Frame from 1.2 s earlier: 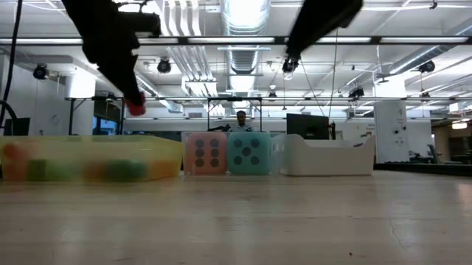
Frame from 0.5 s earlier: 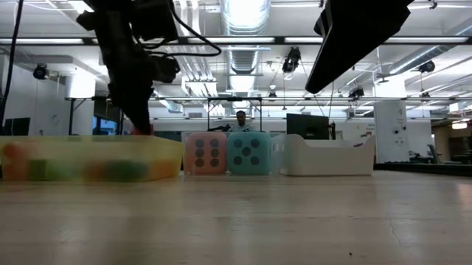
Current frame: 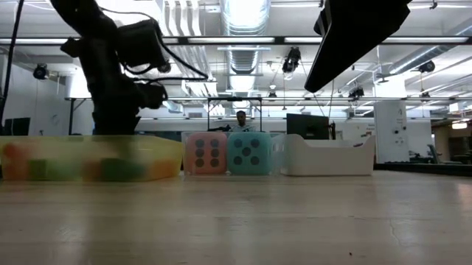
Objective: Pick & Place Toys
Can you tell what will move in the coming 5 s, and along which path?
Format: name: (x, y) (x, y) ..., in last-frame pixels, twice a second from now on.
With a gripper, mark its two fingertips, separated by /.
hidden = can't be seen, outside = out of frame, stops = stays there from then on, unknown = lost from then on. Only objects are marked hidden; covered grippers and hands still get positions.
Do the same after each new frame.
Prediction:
robot's left gripper: (130, 164)/(130, 164) (134, 165)/(134, 165) (130, 164)/(134, 162) (118, 149)/(124, 147) (122, 135)/(129, 131) (138, 31)/(132, 5) (129, 12)/outside (132, 67)/(117, 46) (127, 63)/(110, 41) (119, 70)/(102, 48) (116, 82)/(92, 64)
robot's right gripper: (310, 89)/(310, 89) (309, 89)/(309, 89) (310, 89)/(309, 89) (310, 89)/(309, 89) (309, 88)/(309, 88) (297, 19)/(297, 20) outside outside outside (397, 10)/(395, 12) (392, 49)/(390, 50)

